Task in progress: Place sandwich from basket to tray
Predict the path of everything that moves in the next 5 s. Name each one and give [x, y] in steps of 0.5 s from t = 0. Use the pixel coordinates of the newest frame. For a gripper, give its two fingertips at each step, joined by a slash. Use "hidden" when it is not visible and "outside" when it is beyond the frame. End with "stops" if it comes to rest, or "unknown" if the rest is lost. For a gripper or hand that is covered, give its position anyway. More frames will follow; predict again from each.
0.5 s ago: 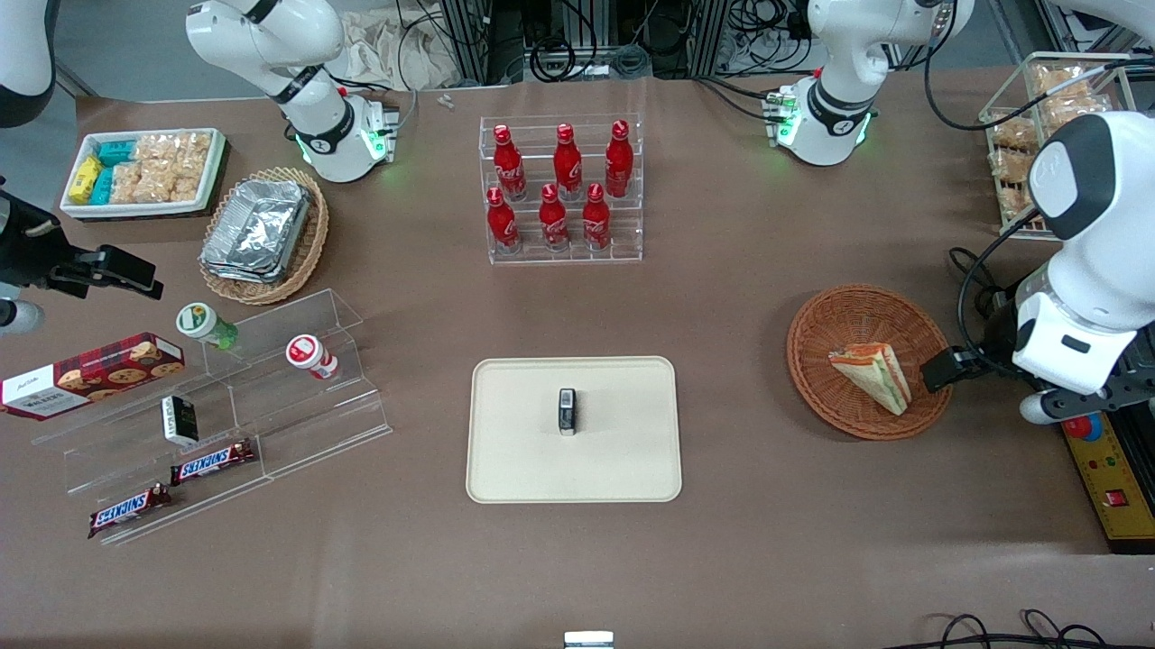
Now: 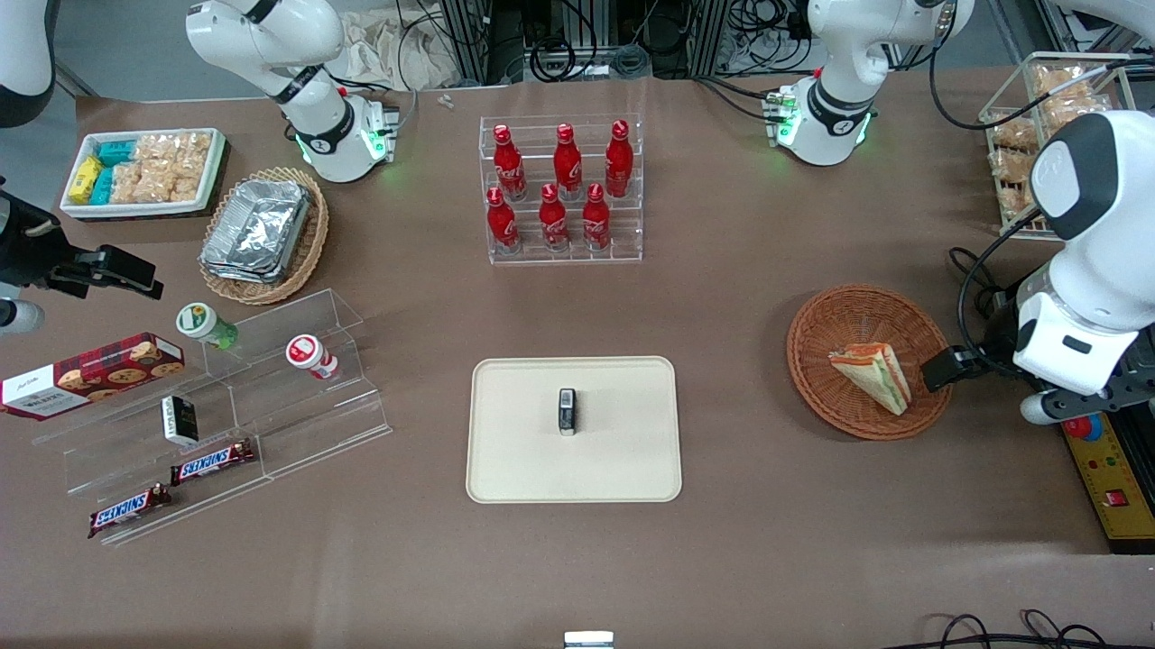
wrapped triangular sandwich: [873, 375] [873, 375] [873, 375] [873, 375] [873, 375] [873, 375] [874, 376] [875, 379] [922, 362] [855, 383] [788, 404]
gripper: [930, 388]/[993, 372] [925, 388]/[967, 348] [902, 400]/[923, 351] [897, 397]/[911, 346] [889, 393]/[901, 344] [879, 392]/[890, 346] [872, 388]/[881, 351] [872, 380]/[877, 364] [923, 361]/[929, 352] [965, 344]/[975, 337] [821, 351]/[833, 348]

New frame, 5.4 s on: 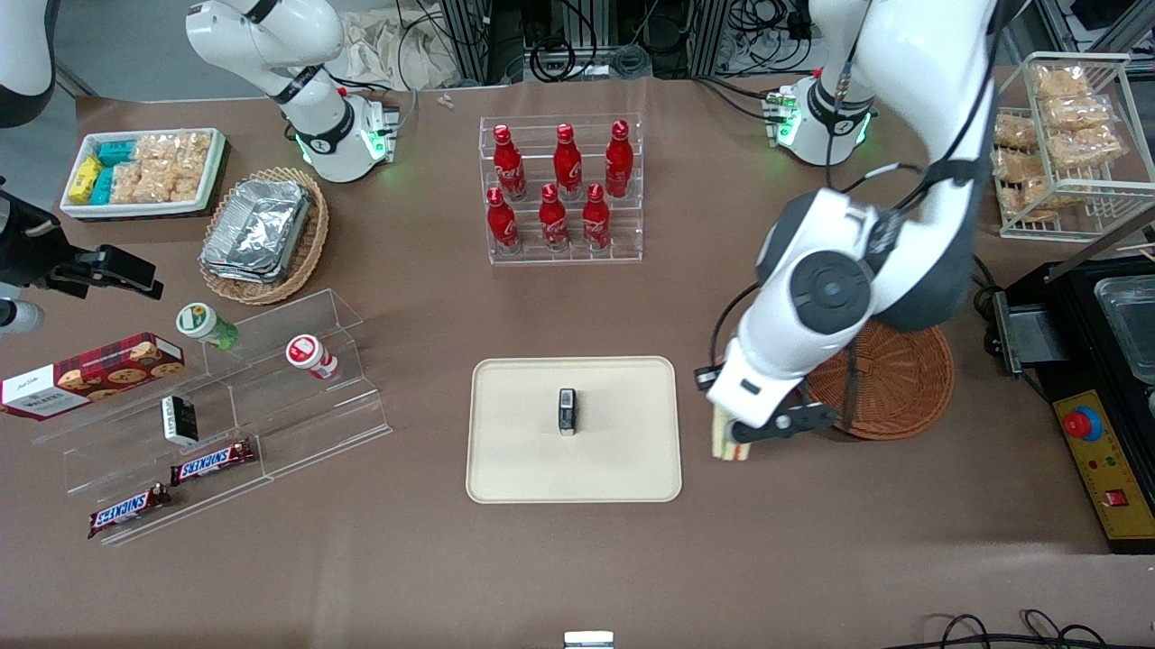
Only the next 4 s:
wrapped triangular sandwich: [731, 422] [678, 437] [651, 442] stops
gripper: [721, 392]/[733, 390] [664, 422]/[674, 420] [642, 423]/[651, 421] [635, 429]/[664, 423] [634, 448]/[684, 433] [718, 429]/[774, 409] [818, 370]/[875, 351] [961, 356]/[1025, 336] [959, 397]/[1016, 376]

